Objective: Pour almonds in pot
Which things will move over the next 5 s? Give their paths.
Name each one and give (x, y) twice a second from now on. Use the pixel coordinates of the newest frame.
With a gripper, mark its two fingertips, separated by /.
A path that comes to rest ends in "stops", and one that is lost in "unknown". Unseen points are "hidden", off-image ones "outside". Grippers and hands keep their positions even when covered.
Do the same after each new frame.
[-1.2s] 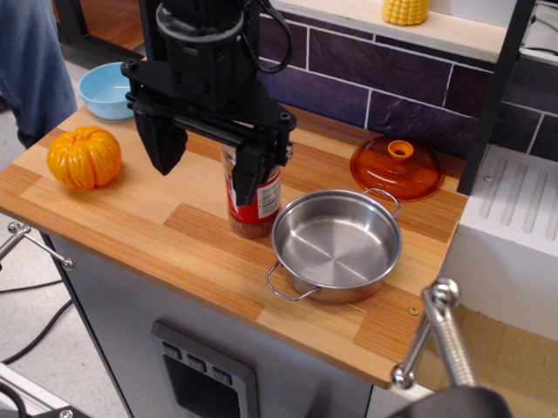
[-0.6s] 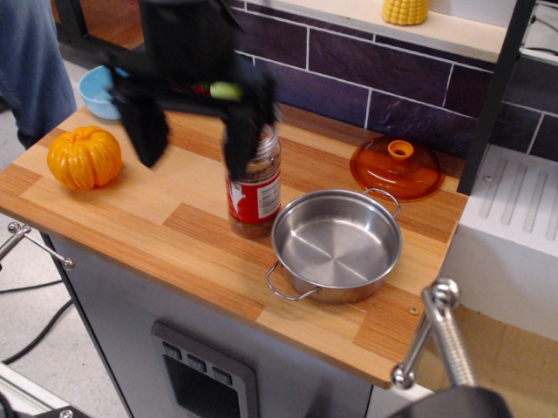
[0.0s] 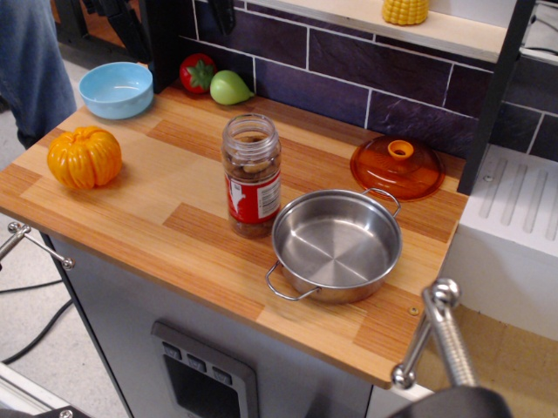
clear almond jar with red label: (253, 179) (253, 179) (253, 179) (252, 179) (251, 184) (267, 178) (295, 159) (324, 141) (330, 144) (340, 144) (370, 135)
brown almond: (254, 165) (254, 165) (254, 165) (254, 165) (252, 172) (270, 173) (303, 165) (337, 156) (343, 167) (349, 172) (358, 246)
brown almond: (249, 142) (249, 142) (249, 142) (249, 142) (247, 147) (262, 148) (291, 143) (320, 137) (330, 150) (338, 161) (345, 235)
brown almond: hidden hidden hidden hidden hidden hidden hidden (323, 152) (323, 166) (329, 172) (360, 185)
black two-finger gripper: (144, 61)/(227, 33) (162, 97)/(230, 75) (176, 136)/(241, 116) (194, 163)/(260, 144) (211, 187)/(279, 170) (231, 190)/(300, 174) (260, 176)/(329, 159) (289, 161)/(359, 143) (297, 158)/(366, 141) (306, 148)/(372, 134) (338, 131)/(400, 129)

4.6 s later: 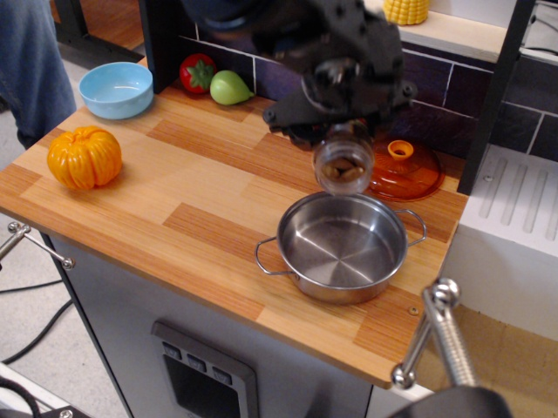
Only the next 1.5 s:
clear almond jar with red label: (342, 144) (377, 133) (382, 129) (376, 126)
brown almond: (350, 173) (360, 264) (360, 279) (360, 280)
brown almond: (340, 164) (346, 253) (336, 263) (345, 266)
brown almond: (330, 172) (367, 188) (364, 203) (345, 242)
black two-finger gripper: (308, 145)/(373, 132) (346, 127)/(407, 128) (351, 120)/(413, 129) (345, 115)/(407, 129)

